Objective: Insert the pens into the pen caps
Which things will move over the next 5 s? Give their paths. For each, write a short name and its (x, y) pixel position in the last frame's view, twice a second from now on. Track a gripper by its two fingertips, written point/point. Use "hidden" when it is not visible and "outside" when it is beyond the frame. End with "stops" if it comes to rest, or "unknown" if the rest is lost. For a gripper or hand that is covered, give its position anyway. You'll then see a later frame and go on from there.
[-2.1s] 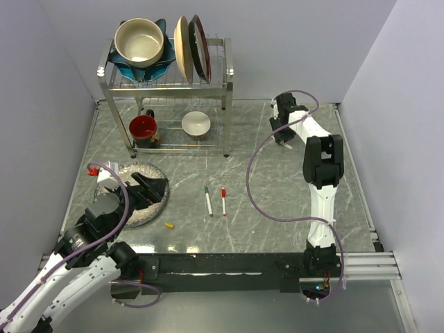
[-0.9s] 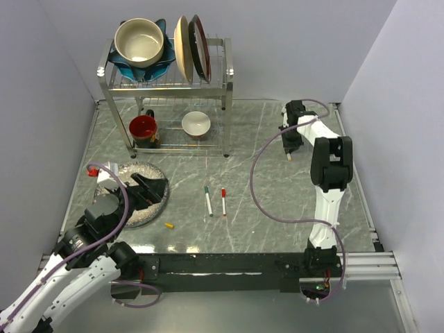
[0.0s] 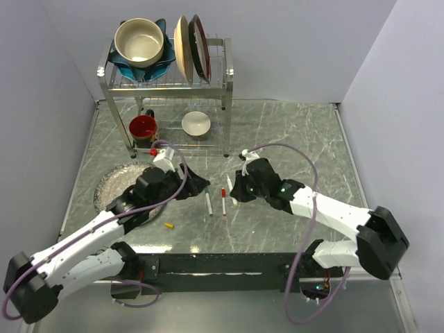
white pen with yellow tip: (232, 190) (221, 200) (214, 199) (212, 203) (212, 205) (213, 206) (218, 201) (226, 202) (254, 199) (261, 200) (264, 201)
robot's left gripper: (195, 185)/(208, 182) (207, 182)/(219, 180) (217, 185)/(217, 185) (218, 188)/(219, 188) (211, 189)/(219, 190) (175, 184)/(186, 170) (164, 212)/(172, 199) (175, 185)/(191, 191) (176, 207)/(179, 218) (171, 218)/(172, 229) (168, 222)/(169, 230)
robot's right gripper: (232, 193)/(234, 193) (218, 200)/(219, 199) (211, 199)/(214, 198) (202, 208)/(206, 206) (201, 212)/(202, 211) (204, 214)/(205, 213) (210, 210)/(211, 209) (216, 209)/(217, 208) (242, 203)/(243, 202) (249, 204)/(251, 203) (252, 205)/(253, 203)

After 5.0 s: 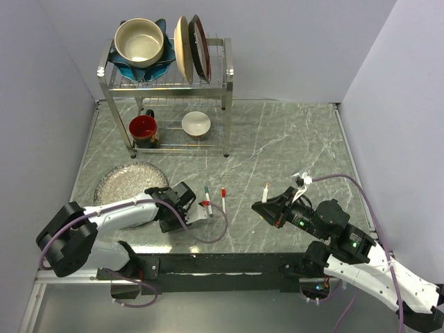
white pen with yellow tip: (264, 201) (258, 202) (251, 203) (238, 211) (229, 214) (226, 212) (226, 212) (226, 212) (226, 210) (226, 210) (225, 214)
yellow pen cap: hidden hidden (210, 185) (216, 185) (216, 183) (218, 185) (219, 188) (220, 192) (222, 194) (223, 191) hidden
robot's left gripper: (168, 222)/(169, 229) (173, 226)/(173, 226) (200, 196)/(200, 196) (219, 188)/(219, 188) (219, 185)/(219, 185) (220, 188)/(221, 188) (222, 192)/(222, 192) (223, 195)/(223, 195) (221, 199)/(223, 208) (222, 189)/(225, 206) (226, 190)/(228, 201)
robot's right gripper: (252, 205)/(253, 203) (253, 205)/(255, 203) (246, 206)/(247, 204) (226, 219)/(227, 217) (219, 222)/(219, 221) (217, 221)/(217, 220) (216, 221)/(217, 220) (216, 221)/(217, 219) (215, 219)/(216, 217) (218, 221)/(218, 219) (217, 229)/(217, 227)

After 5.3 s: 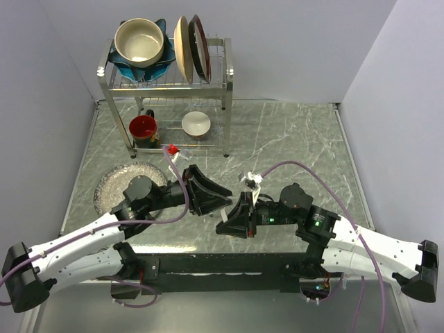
white pen with yellow tip: (225, 217) (224, 217) (224, 221) (222, 220) (220, 219) (221, 220) (222, 221) (221, 222) (219, 216) (218, 211) (226, 198)
yellow pen cap: hidden hidden (214, 210) (211, 208) (209, 207) (210, 208) (211, 209) (209, 211) (207, 204) (205, 198) (219, 184)
robot's left gripper: (231, 193)/(232, 200) (232, 195)/(232, 200) (229, 203)/(229, 204) (222, 203)/(221, 205) (220, 199)/(219, 201) (221, 202)/(220, 204) (224, 204)/(224, 206) (221, 210)/(220, 212) (225, 216)/(224, 218) (230, 210)/(228, 221) (230, 190)/(236, 217)
robot's right gripper: (216, 230)/(216, 228) (215, 230)/(215, 228) (216, 231)/(216, 229) (213, 230)/(212, 228) (210, 226)/(209, 225) (211, 228)/(211, 226) (214, 229)/(213, 227) (211, 234)/(210, 232) (213, 241)/(212, 239) (208, 225)/(208, 223) (215, 209)/(215, 207)

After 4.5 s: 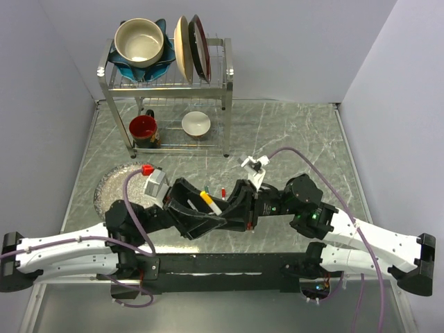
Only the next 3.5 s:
white pen with yellow tip: (218, 211) (227, 197) (235, 182) hidden (235, 205) stops
yellow pen cap: (205, 197) (220, 183) (231, 169) hidden (232, 193) hidden (232, 193) (232, 193)
robot's left gripper: (231, 206)/(229, 221) (225, 188)/(234, 214) (193, 185)/(211, 203) (190, 196)/(212, 209) (181, 192)/(204, 203) (179, 188)/(200, 197) (180, 196)/(197, 204) (180, 197)/(196, 204)
robot's right gripper: (208, 222)/(207, 220) (217, 207)/(217, 205) (227, 190)/(228, 189) (235, 202)/(237, 202) (235, 205)/(239, 205) (230, 192)/(248, 192) (240, 193)/(256, 190) (242, 199)/(257, 194)

